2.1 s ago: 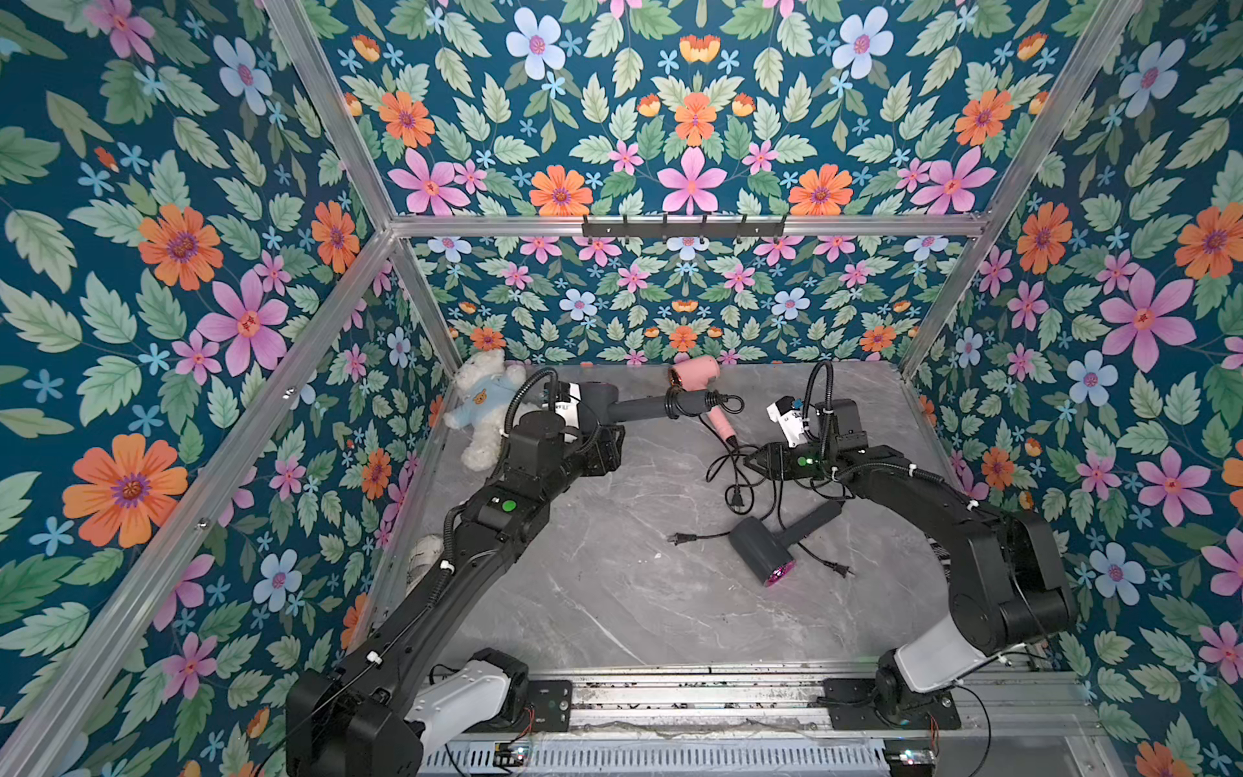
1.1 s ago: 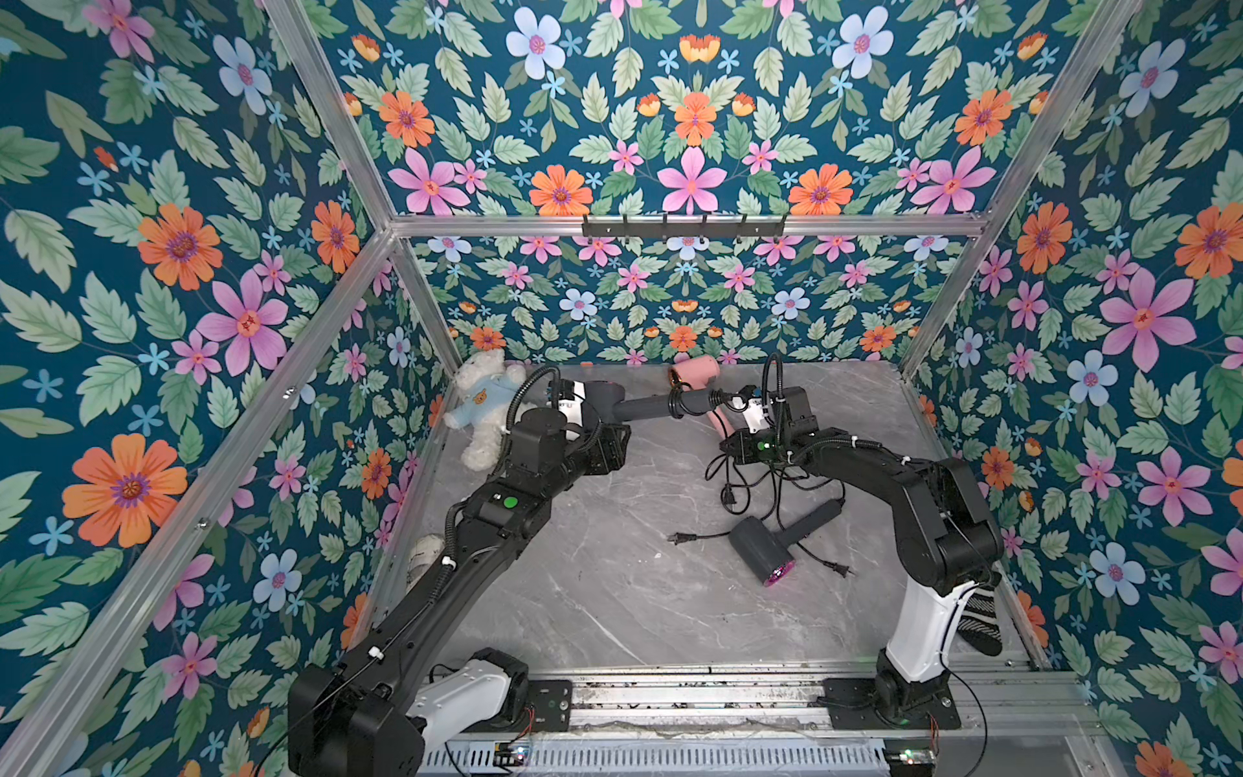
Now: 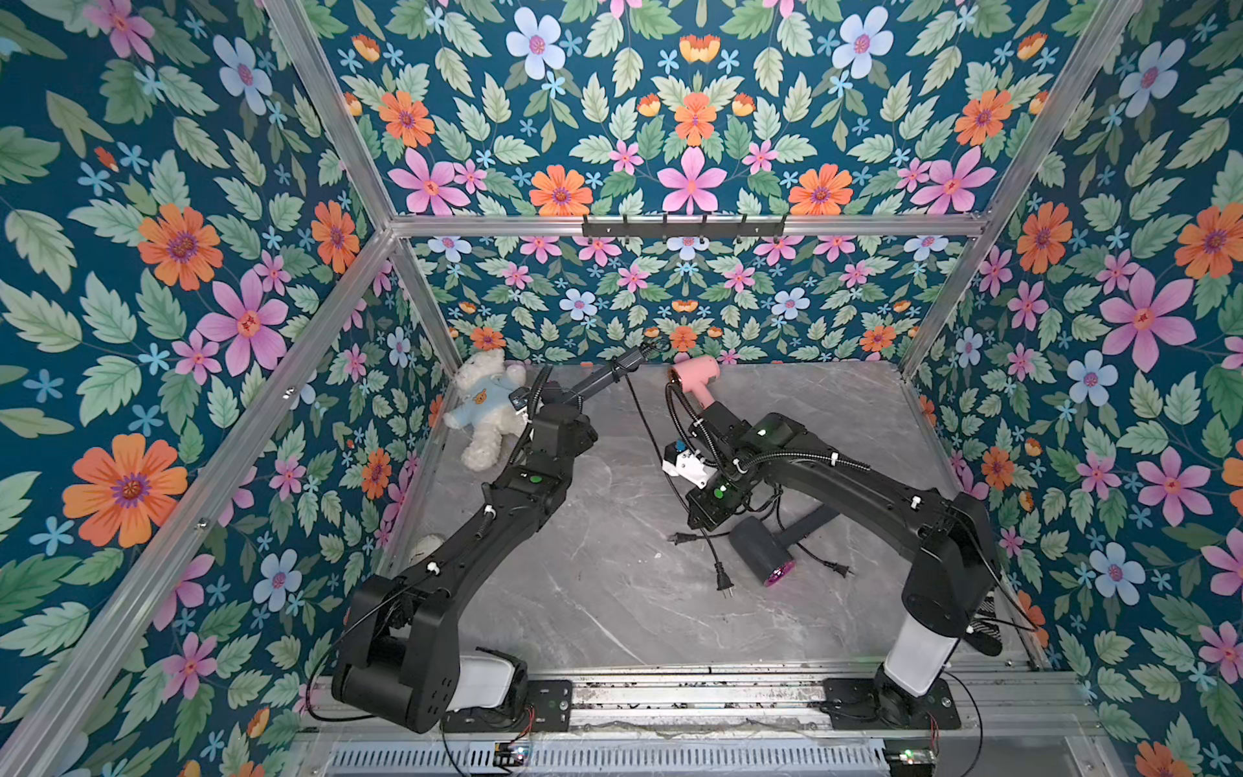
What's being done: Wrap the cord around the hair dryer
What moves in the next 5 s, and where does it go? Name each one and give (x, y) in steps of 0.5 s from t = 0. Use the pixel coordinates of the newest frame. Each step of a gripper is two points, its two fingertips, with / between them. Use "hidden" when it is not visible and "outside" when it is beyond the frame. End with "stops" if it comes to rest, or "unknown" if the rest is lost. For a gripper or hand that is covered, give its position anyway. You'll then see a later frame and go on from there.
dark grey hair dryer: (583, 388) (628, 443) (663, 486) (664, 482) (631, 422) (617, 416) (633, 433) (670, 488) (684, 461) (695, 436) (702, 423)
grey hair dryer with magenta ring: (779, 542) (779, 542) (784, 553) (792, 569) stops
robot's left gripper: (544, 433)/(575, 413) (550, 450)/(585, 448) (608, 481)/(640, 500) (613, 480)/(646, 498) (595, 452)/(626, 443) (567, 451)/(599, 434) (572, 448)/(609, 446) (613, 474)/(645, 493) (639, 468)/(669, 488) (641, 425)/(676, 438) (637, 426)/(675, 435)
robot's right gripper: (691, 525)/(693, 524) (691, 472)/(693, 471) (721, 411)/(723, 410) (739, 438)/(740, 437) (714, 458)/(716, 458) (686, 480)/(687, 480) (690, 448)/(691, 447) (726, 459)/(728, 457) (731, 458)/(732, 457) (729, 443)/(733, 439) (739, 440)/(748, 433)

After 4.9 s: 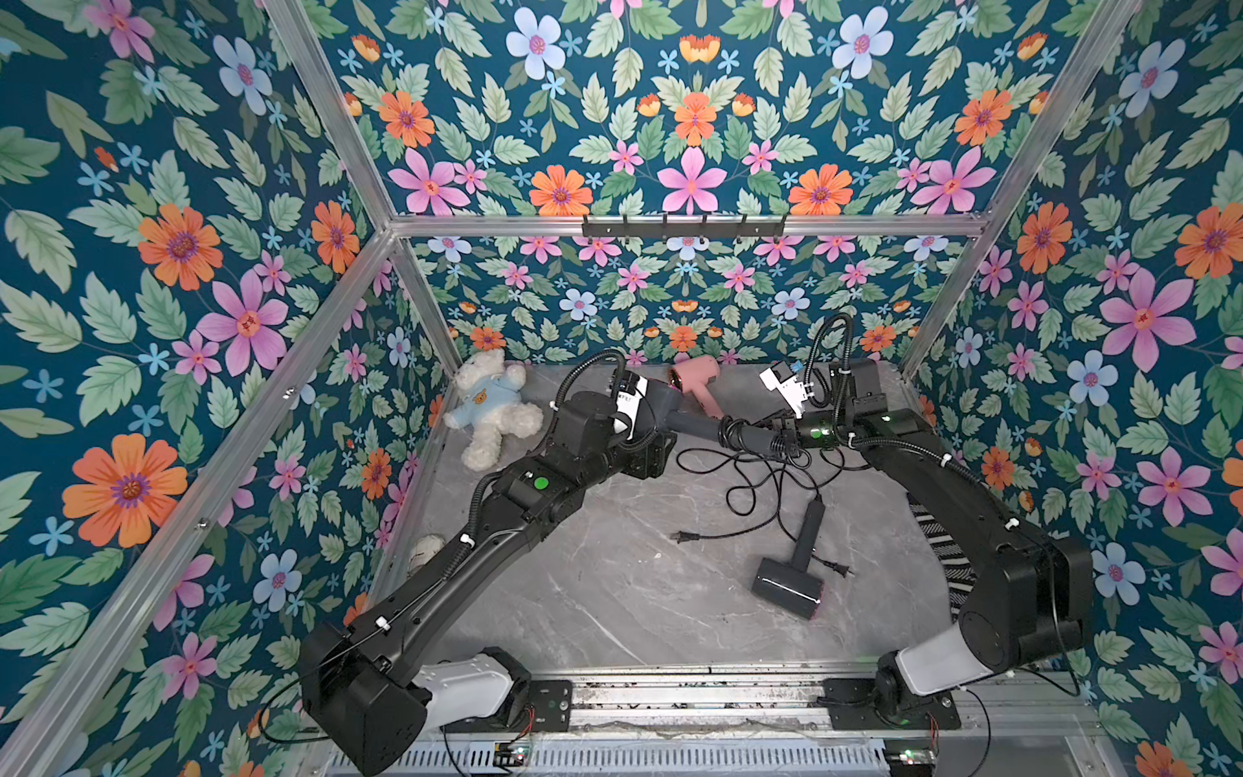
dark grey hair dryer: (699, 422) (704, 424) (699, 418) (698, 415) (708, 422) (721, 426) (727, 429) (705, 426) (666, 424) (642, 430) (641, 446)
robot's left gripper: (638, 426)/(675, 436) (640, 435)/(677, 444) (638, 442)/(676, 445) (643, 433)/(681, 435) (659, 436)/(696, 439) (673, 440)/(710, 447) (671, 441)/(709, 450) (662, 442)/(700, 449) (601, 441)/(640, 438) (579, 456)/(617, 449) (570, 453)/(608, 448)
robot's right gripper: (735, 439)/(743, 432) (744, 441)/(754, 434) (742, 450)/(750, 439) (722, 443)/(734, 429) (711, 436)/(718, 422) (706, 441)/(708, 426) (712, 445)/(713, 434) (712, 450)/(713, 446) (708, 470)/(711, 468) (687, 502)/(690, 501) (675, 494)/(680, 491)

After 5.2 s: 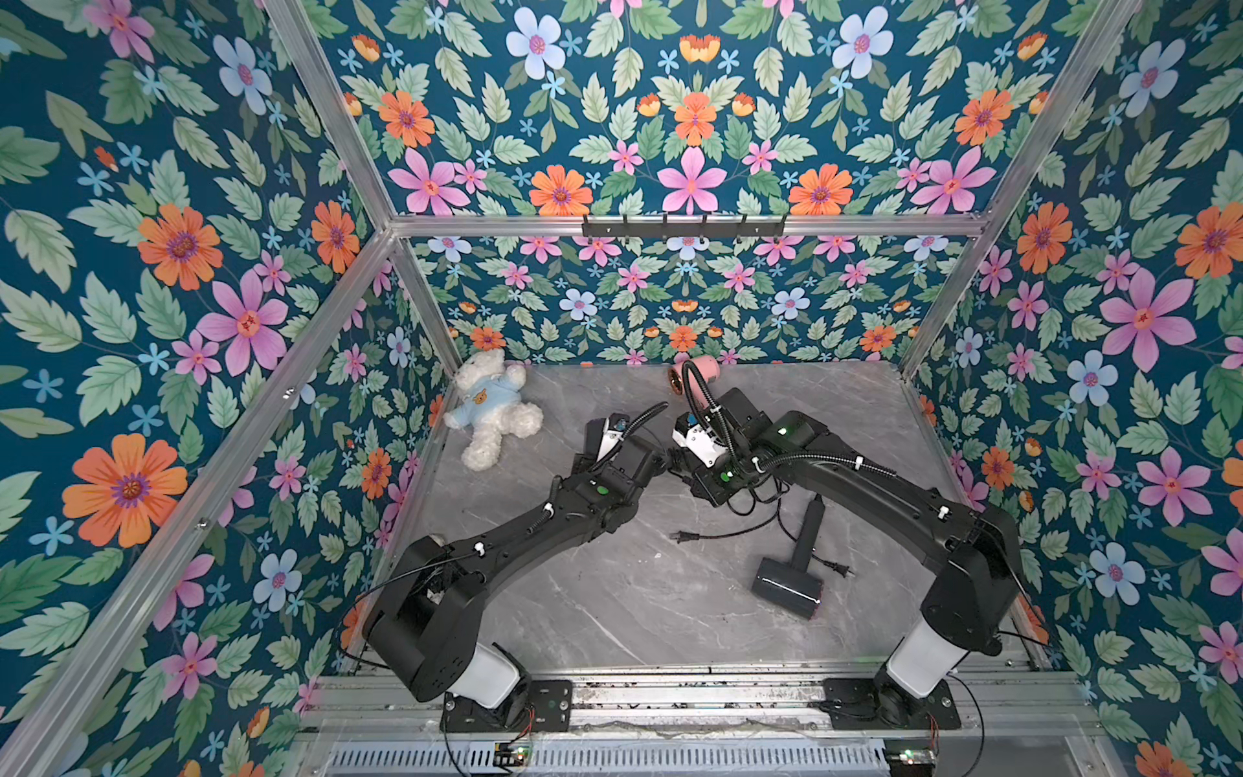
dark grey hair dryer: (643, 455) (676, 497) (693, 499) (676, 473) (658, 446) (638, 428) (618, 425) (603, 437) stops
robot's left gripper: (578, 461)/(615, 466) (617, 485)/(651, 505) (648, 478)/(678, 501) (652, 471)/(679, 480) (630, 465)/(653, 459) (638, 464)/(651, 445) (593, 475)/(623, 453) (572, 475)/(611, 463) (560, 482)/(596, 474) (550, 476)/(584, 470) (546, 482)/(589, 474)
robot's right gripper: (694, 492)/(700, 487) (728, 495)/(732, 489) (736, 495)/(736, 489) (715, 473)/(716, 467) (676, 439)/(682, 434) (658, 419)/(667, 415) (646, 427)/(654, 422) (644, 461)/(651, 457) (631, 477)/(638, 475) (621, 474)/(627, 472) (618, 481)/(625, 479)

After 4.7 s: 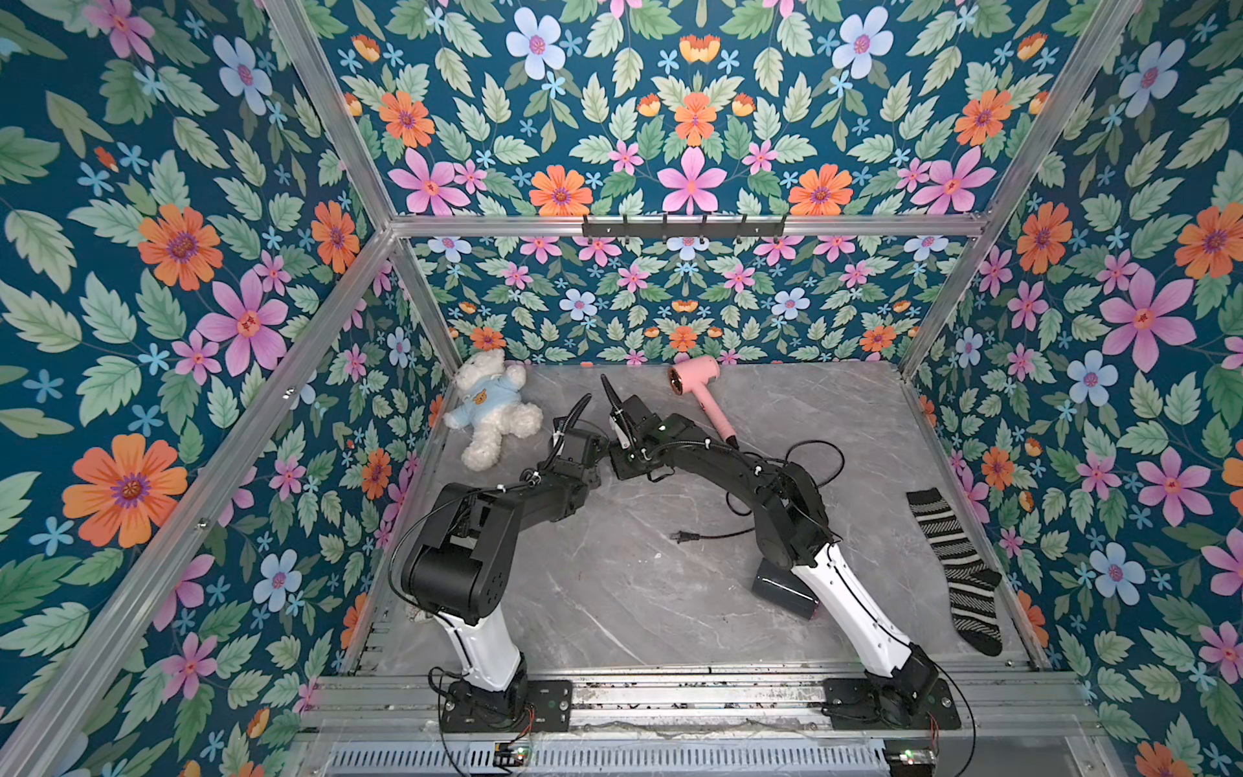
pink hair dryer: (703, 388) (703, 388) (703, 388) (703, 388) (703, 388) (703, 388) (703, 388) (718, 387) (746, 385) (760, 385) (763, 385)
robot's left gripper: (548, 472)/(582, 466) (549, 482)/(593, 474) (548, 471)/(593, 462) (546, 465)/(592, 458) (533, 427)/(580, 422) (537, 442)/(583, 439) (534, 453)/(582, 447) (531, 456)/(580, 450) (533, 459)/(583, 453) (532, 459)/(582, 453) (573, 465)/(624, 470)
robot's right gripper: (619, 471)/(625, 469) (618, 485)/(625, 484) (617, 492)/(644, 487) (648, 459)/(676, 455) (702, 437)/(729, 435) (710, 421)/(735, 416) (714, 435)/(735, 431) (723, 432)/(735, 430) (752, 422)/(765, 421) (773, 422)/(802, 421) (813, 544)/(850, 552)

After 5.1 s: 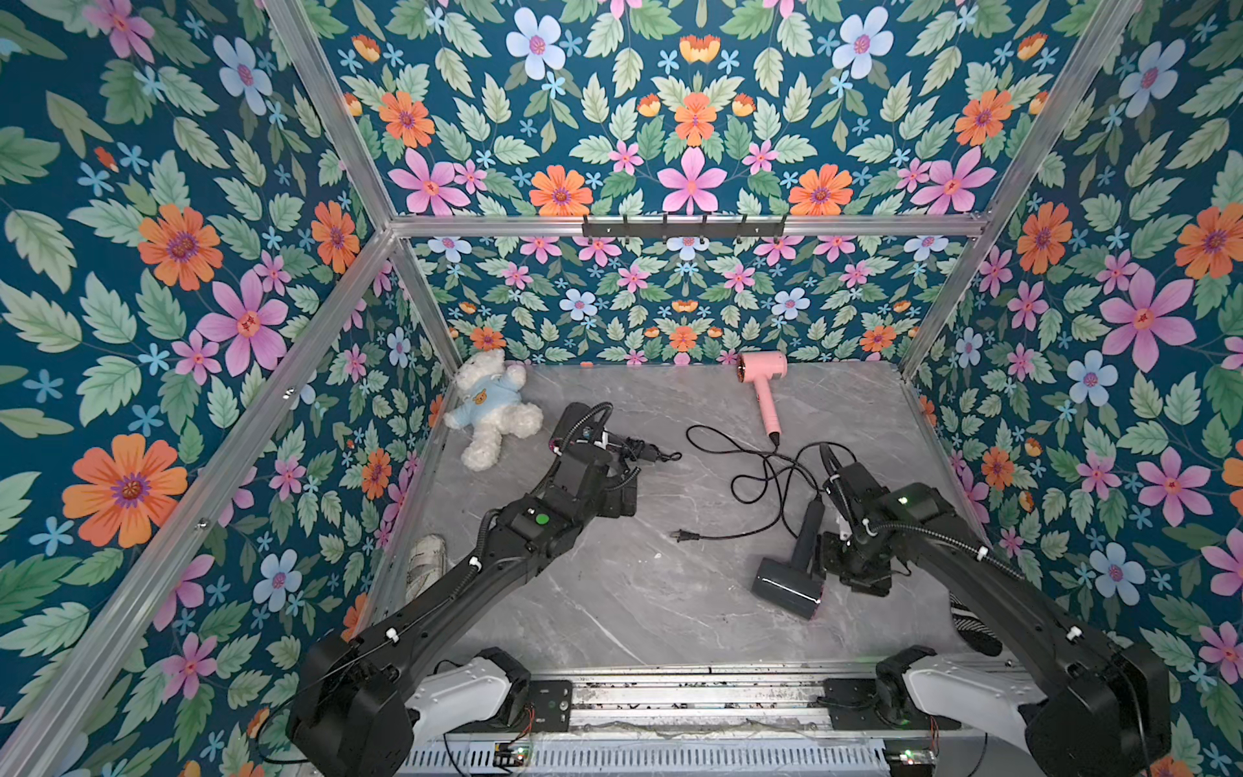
grey hair dryer with magenta ring: (792, 569) (789, 567) (717, 505) (705, 494) (702, 513) (696, 542) (697, 544) (697, 544) (693, 544) (629, 511) (557, 457)
robot's left gripper: (580, 475)/(631, 480) (584, 500)/(635, 503) (565, 501)/(618, 501) (586, 496)/(637, 497) (611, 495)/(661, 495) (639, 499)/(687, 506) (648, 523)/(696, 522) (650, 538)/(696, 533) (649, 529)/(685, 530) (591, 485)/(630, 491) (493, 428)/(541, 424)
robot's right gripper: (812, 576)/(850, 587) (773, 585)/(809, 598) (671, 523)/(703, 531) (737, 492)/(768, 496) (744, 495)/(773, 490) (758, 490)/(790, 492) (785, 497)/(819, 501) (789, 506)/(824, 509) (792, 501)/(827, 504) (784, 488)/(814, 488) (778, 499)/(802, 503)

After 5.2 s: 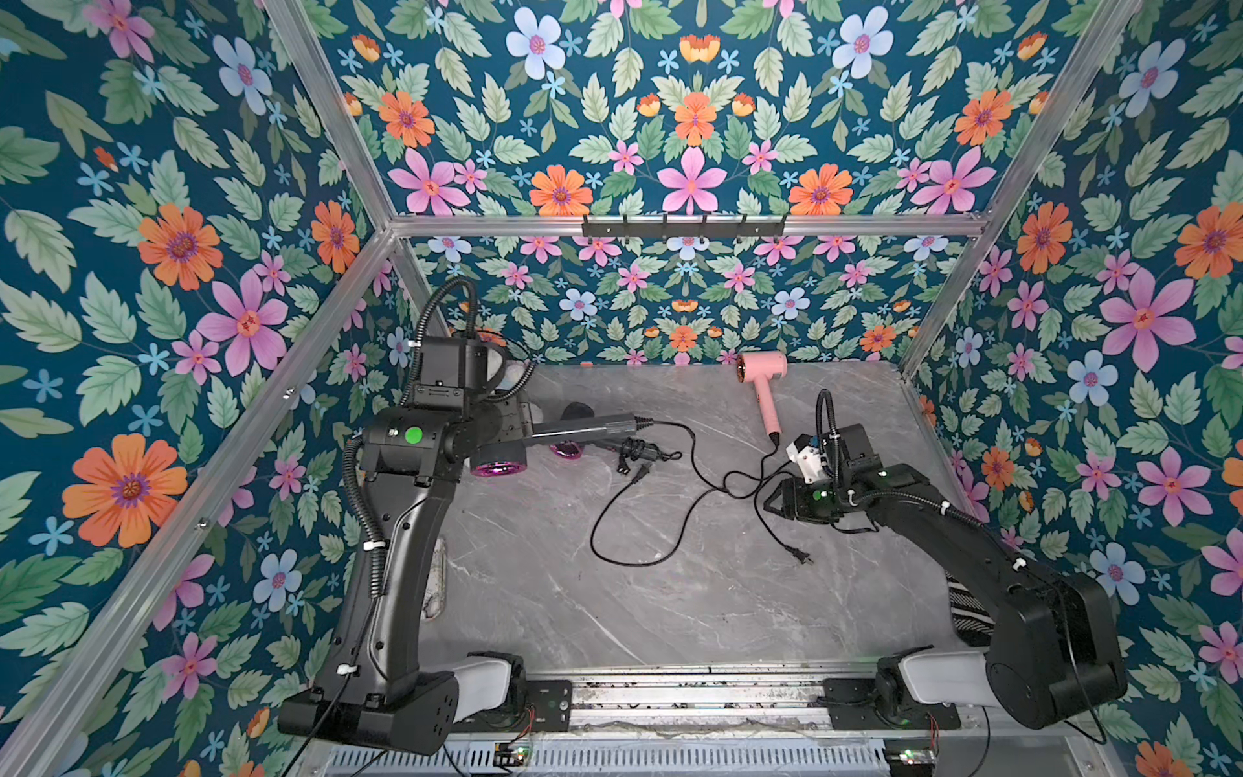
grey hair dryer with magenta ring: (532, 435) (557, 439) (563, 442) (590, 451) (588, 431) (585, 420) (581, 383) (581, 383) (578, 388) (582, 415) (607, 449)
robot's left gripper: (477, 416)/(526, 410) (506, 426)/(549, 417) (514, 424)/(557, 416) (551, 445)/(585, 433) (545, 425)/(580, 412) (542, 412)/(577, 398) (531, 377)/(566, 360) (531, 381)/(566, 363) (531, 384)/(565, 366) (508, 417)/(546, 401) (555, 427)/(595, 424)
robot's right gripper: (764, 507)/(782, 510) (719, 512)/(736, 510) (715, 488)/(723, 486) (731, 500)/(732, 500) (728, 506)/(749, 501) (719, 491)/(738, 491) (693, 506)/(708, 508) (673, 508)/(690, 507) (664, 513)/(666, 513) (702, 551)/(704, 550) (709, 519)/(711, 518)

